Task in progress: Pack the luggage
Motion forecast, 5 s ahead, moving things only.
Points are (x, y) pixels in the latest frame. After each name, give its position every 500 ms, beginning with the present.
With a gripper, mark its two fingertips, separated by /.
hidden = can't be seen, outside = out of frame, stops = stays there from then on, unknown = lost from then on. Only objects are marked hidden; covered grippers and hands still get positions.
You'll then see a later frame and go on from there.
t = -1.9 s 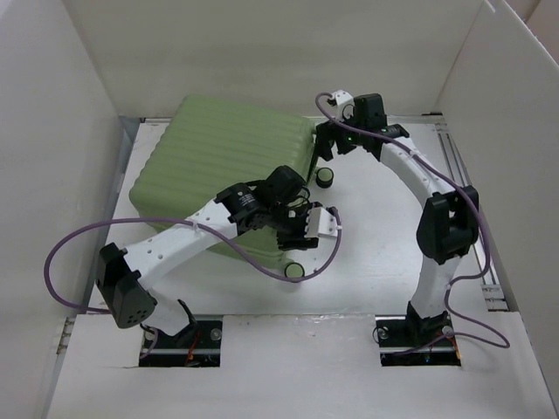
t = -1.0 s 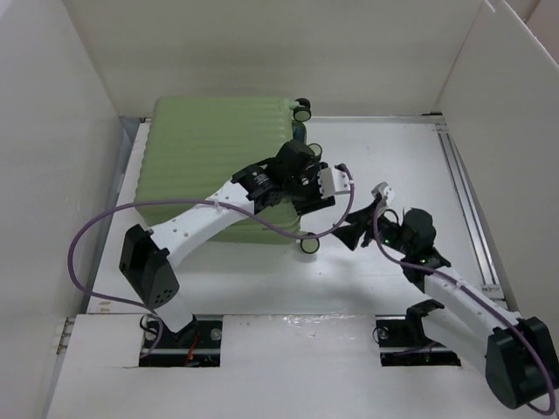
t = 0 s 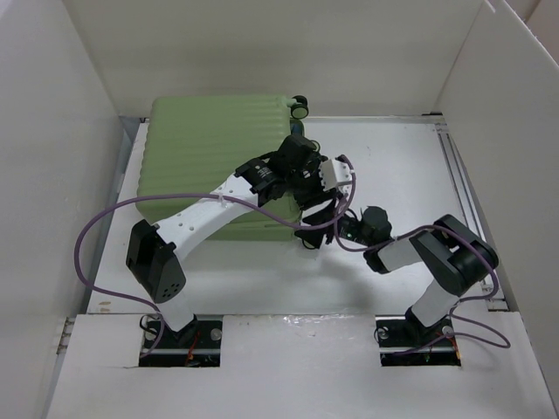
green hard-shell suitcase: (220, 167) (217, 165) (216, 165) (216, 167) (216, 172) (216, 178) stops
robot's left gripper: (318, 184)/(322, 199) (315, 181)/(319, 196) (314, 181)/(318, 196) (313, 189)/(315, 204) (311, 204)/(310, 220) (317, 201)/(304, 240) (309, 212)/(295, 247) (293, 223)/(288, 238) stops
robot's right gripper: (294, 231)/(301, 219) (295, 219)/(296, 217) (292, 223)/(292, 223) (304, 208)/(304, 208) (307, 216)/(316, 203) (306, 230)/(315, 213) (310, 241)/(319, 224) (296, 248)/(301, 230) (284, 240)/(286, 222) (282, 247)/(283, 232) (280, 245)/(280, 241)

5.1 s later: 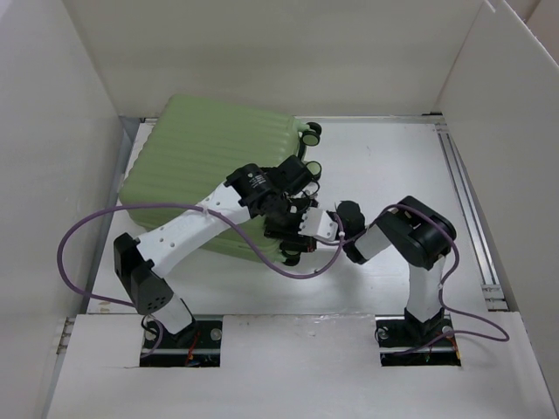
robot's left gripper: (292, 221)/(287, 236) (292, 220)/(287, 236) (292, 220)/(287, 236) (292, 220)/(287, 236) (292, 220)/(287, 236) (295, 218)/(290, 234) (298, 223)/(292, 239) (303, 223)/(297, 238) (299, 221)/(293, 237) (230, 146)/(242, 159) (157, 200)/(159, 201)
robot's right gripper: (279, 247)/(279, 246) (280, 251)/(280, 243) (283, 247)/(283, 238) (280, 240)/(279, 236) (278, 242)/(278, 242) (291, 221)/(291, 221) (309, 179)/(309, 179) (318, 147)/(318, 147) (315, 138)/(315, 138) (313, 137)/(313, 137) (311, 136)/(311, 136)

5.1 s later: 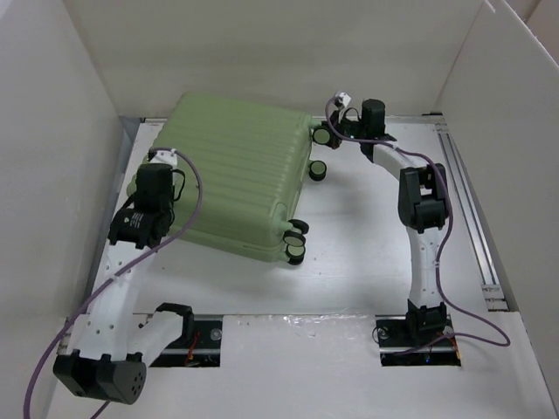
green hard-shell suitcase: (224, 175) (229, 162) (234, 149) (237, 147) (237, 149) (237, 150) (237, 150) (237, 150) (237, 150) (236, 151) (235, 155)
robot's left gripper: (152, 204)/(154, 204) (145, 205)/(146, 205) (153, 143)/(158, 144) (170, 109)/(177, 114) (232, 124)/(249, 151) (221, 189)/(240, 220) (229, 208)/(247, 236) (230, 211)/(241, 223) (228, 210)/(239, 224) (226, 211)/(236, 225) (221, 215)/(229, 230)
robot's right gripper: (312, 137)/(312, 137) (320, 146)/(320, 146) (308, 190)/(308, 190) (298, 214)/(298, 214) (258, 229)/(258, 229) (256, 230)/(256, 230) (256, 230)/(256, 230) (261, 228)/(261, 228) (299, 194)/(299, 194) (341, 141)/(341, 141) (334, 121)/(337, 120)

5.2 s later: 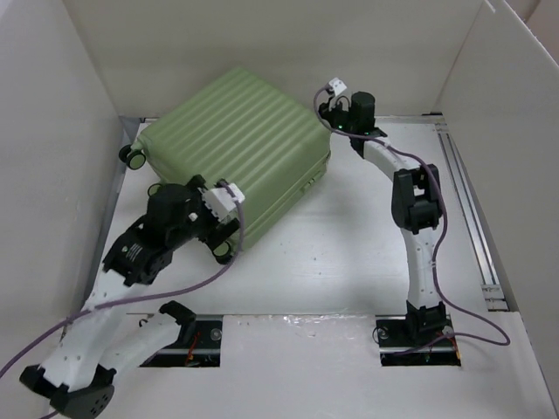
green hard-shell suitcase: (234, 157) (236, 160) (248, 162) (255, 164) (256, 166) stops
robot's left gripper: (205, 196)/(228, 223) (158, 189)/(160, 189) (159, 182)/(166, 182) (169, 162)/(183, 164) (115, 115)/(151, 145) (149, 178)/(160, 213) (164, 177)/(174, 208) (169, 185)/(176, 205) (172, 185)/(179, 205) stops
robot's right gripper: (307, 122)/(310, 119) (302, 125)/(305, 122) (312, 148)/(314, 147) (325, 182)/(330, 179) (337, 210)/(357, 198) (317, 248)/(336, 236) (309, 238)/(325, 231) (305, 241)/(316, 238) (308, 233)/(308, 233) (306, 231)/(318, 231) (315, 231)/(315, 231)

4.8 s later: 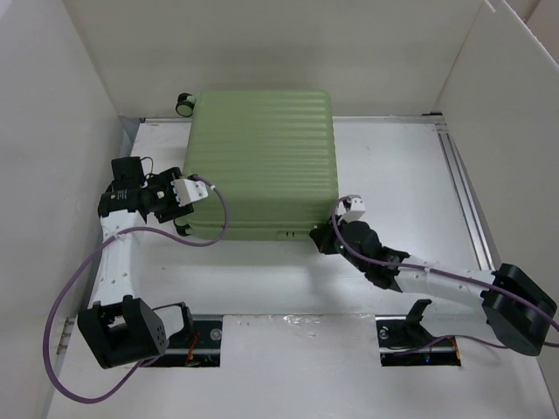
green hard-shell suitcase: (259, 166) (262, 167) (267, 166) (272, 163) (269, 157) (268, 151) (268, 145) (262, 143) (262, 141) (258, 145) (244, 169)
robot's left gripper: (174, 186)/(181, 206) (174, 188)/(182, 207) (180, 189)/(188, 208) (186, 190)/(194, 209) (184, 190)/(192, 209) (181, 194)/(187, 210) (183, 183)/(193, 216) (202, 169)/(214, 200) (212, 181)/(218, 194) (209, 187)/(215, 201) (160, 193)/(175, 219)
robot's right gripper: (312, 231)/(312, 231) (330, 232)/(330, 232) (346, 226)/(346, 226) (358, 213)/(358, 213) (354, 191)/(354, 191) (359, 169)/(359, 169) (351, 159)/(351, 159) (346, 161)/(346, 161) (347, 147)/(347, 147) (337, 151)/(337, 151) (313, 216)/(313, 216)

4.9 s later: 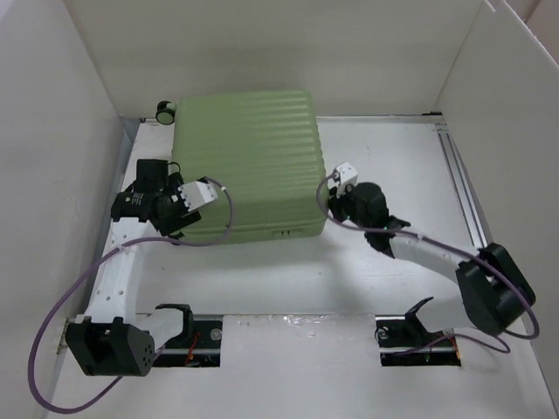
green hard-shell suitcase: (247, 167) (232, 180) (228, 185) (230, 183) (231, 183) (231, 177) stops
robot's left gripper: (165, 198)/(177, 221) (224, 160)/(242, 195) (250, 167)/(266, 197) (248, 166)/(264, 195) (253, 168)/(268, 197) (260, 170)/(275, 200) (278, 194)/(288, 223) (322, 215)/(335, 234) (309, 199)/(329, 214) (314, 200)/(321, 206) (307, 219)/(309, 222)
robot's right gripper: (321, 202)/(321, 202) (264, 270)/(264, 270) (276, 264)/(276, 264) (306, 229)/(306, 229) (331, 177)/(331, 177) (329, 152)/(329, 152) (328, 151)/(328, 151) (328, 152)/(328, 152) (329, 152)/(329, 152) (330, 153)/(330, 153) (334, 164)/(334, 164)

